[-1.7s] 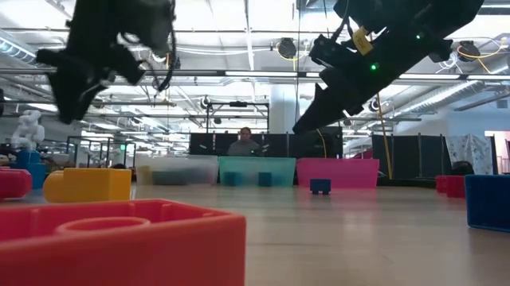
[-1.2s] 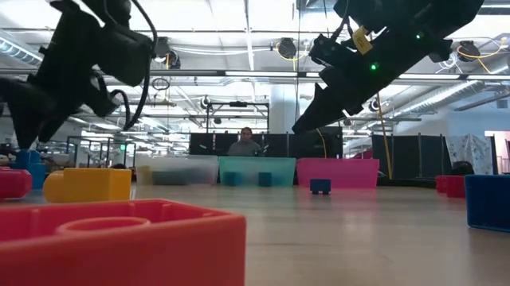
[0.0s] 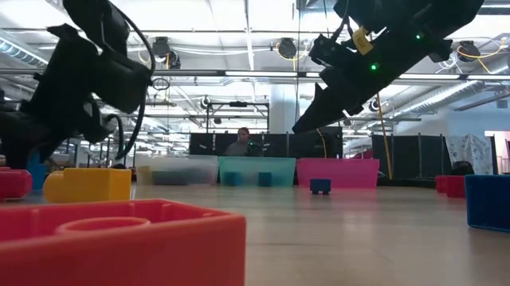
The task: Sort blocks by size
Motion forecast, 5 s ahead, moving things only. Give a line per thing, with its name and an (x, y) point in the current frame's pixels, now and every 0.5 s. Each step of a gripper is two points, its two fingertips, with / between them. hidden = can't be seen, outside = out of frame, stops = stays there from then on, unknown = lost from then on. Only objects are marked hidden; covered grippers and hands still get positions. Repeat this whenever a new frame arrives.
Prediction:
blue block: (29, 170) (38, 168) (54, 165) (167, 134) (228, 133) (236, 151) (246, 166) (255, 179) stops
robot's left gripper: (34, 163)/(11, 171) (23, 180)/(1, 187) (49, 175)/(39, 180) (172, 147)/(171, 150) (233, 137)/(239, 138) (244, 148)/(251, 148) (240, 136)/(253, 134) (186, 95)/(192, 90) (80, 93)/(69, 86) outside outside
robot's right gripper: (293, 132)/(299, 131) (293, 132)/(299, 131) (293, 131)/(299, 130) (293, 131)/(299, 130) (293, 131)/(299, 130) (293, 131)/(298, 129) (293, 131)/(298, 129) (280, 116)/(282, 115) (270, 109)/(275, 108) (272, 114)/(277, 114) (272, 115)/(278, 114)

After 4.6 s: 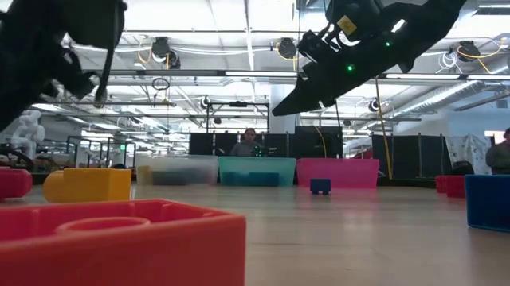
red rounded block: (10, 184) hidden hidden hidden hidden (128, 158) (200, 144) (236, 136) (246, 150) (256, 168) (256, 168)
robot's left gripper: outside outside outside outside outside (126, 161)/(119, 163) (210, 146)/(213, 148) (235, 130)/(240, 130) (236, 139)/(245, 140) (228, 117)/(236, 116) (198, 104)/(199, 100)

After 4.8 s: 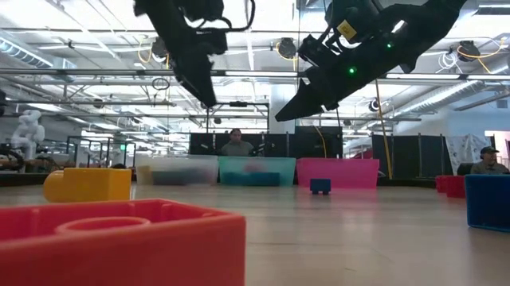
yellow block: hidden hidden hidden hidden hidden hidden hidden hidden hidden (32, 147) (158, 146)
robot's left gripper: (211, 107)/(215, 105) (169, 105)/(166, 99) (102, 93)/(89, 83) outside outside outside outside outside outside (32, 147)/(32, 147) (162, 151)/(162, 151)

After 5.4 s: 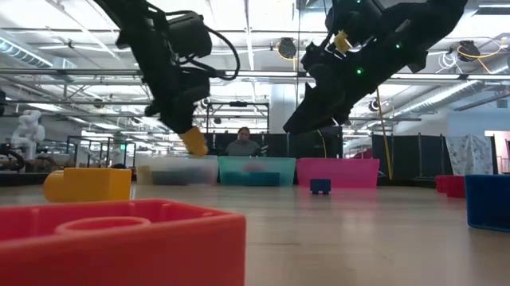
yellow block: (193, 141) (213, 132) (238, 137) (249, 149) (251, 154) (248, 159) (243, 165) stops
robot's left gripper: (192, 145)/(192, 145) (213, 135)/(213, 135) (238, 137)/(239, 137) (247, 153)/(247, 153) (243, 151)/(251, 153) (238, 148)/(246, 150) (225, 131)/(231, 131) (180, 152)/(176, 150) (140, 146)/(125, 138) (116, 150)/(91, 143) (102, 198)/(71, 203)
robot's right gripper: (283, 130)/(290, 133) (284, 125)/(291, 132) (292, 129)/(302, 135) (295, 132)/(305, 138) (299, 134)/(309, 141) (297, 132)/(308, 139) (301, 134)/(311, 141) (302, 131)/(312, 138) stops

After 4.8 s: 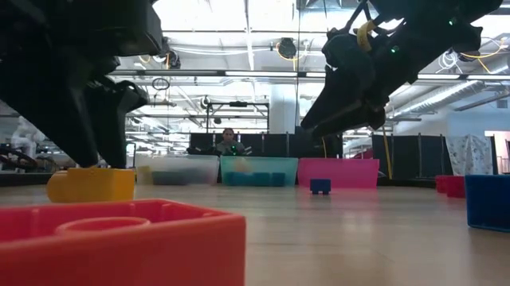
yellow rounded block: (91, 186) (108, 186) (173, 172) (236, 142) (253, 114) (261, 119) (263, 144) (264, 166) stops
robot's left gripper: (117, 170)/(88, 168) (102, 217)/(69, 227) (182, 191)/(173, 197) (250, 140)/(251, 143) (258, 113)/(261, 114) (264, 119)/(268, 121) (261, 137)/(266, 137) (255, 136)/(267, 138) (252, 138)/(263, 137) (182, 137)/(187, 133) (131, 133)/(124, 133)
robot's right gripper: (303, 128)/(312, 136) (302, 127)/(311, 135) (302, 127)/(311, 135) (304, 129)/(313, 136) (307, 150)/(317, 152) (290, 171)/(297, 167) (290, 171)/(297, 167) (290, 171)/(297, 167) (288, 169)/(295, 166) (288, 170)/(296, 166) (297, 181)/(302, 176)

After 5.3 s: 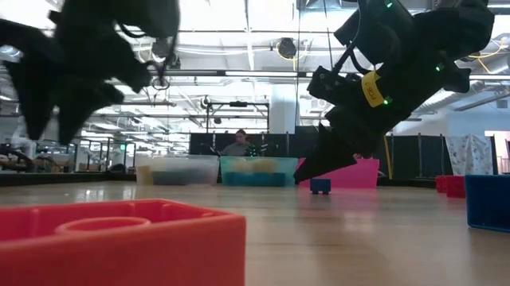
red block: hidden hidden hidden hidden hidden (237, 130) (242, 135) (256, 153) (253, 164) stops
robot's left gripper: (64, 144)/(36, 139) outside outside outside (97, 181)/(78, 187) (225, 145)/(225, 150) (243, 137)/(246, 139) (254, 143)/(258, 146) (245, 136)/(250, 139) (250, 135)/(255, 137) (276, 120)/(280, 121)
robot's right gripper: (295, 180)/(301, 175) (293, 177)/(300, 174) (293, 177)/(300, 174) (291, 175)/(298, 172) (290, 174)/(298, 173) (289, 175)/(298, 173) (301, 185)/(310, 183) (319, 175)/(328, 167) (367, 151)/(375, 146) (451, 165)/(446, 164) (490, 146)/(438, 153)

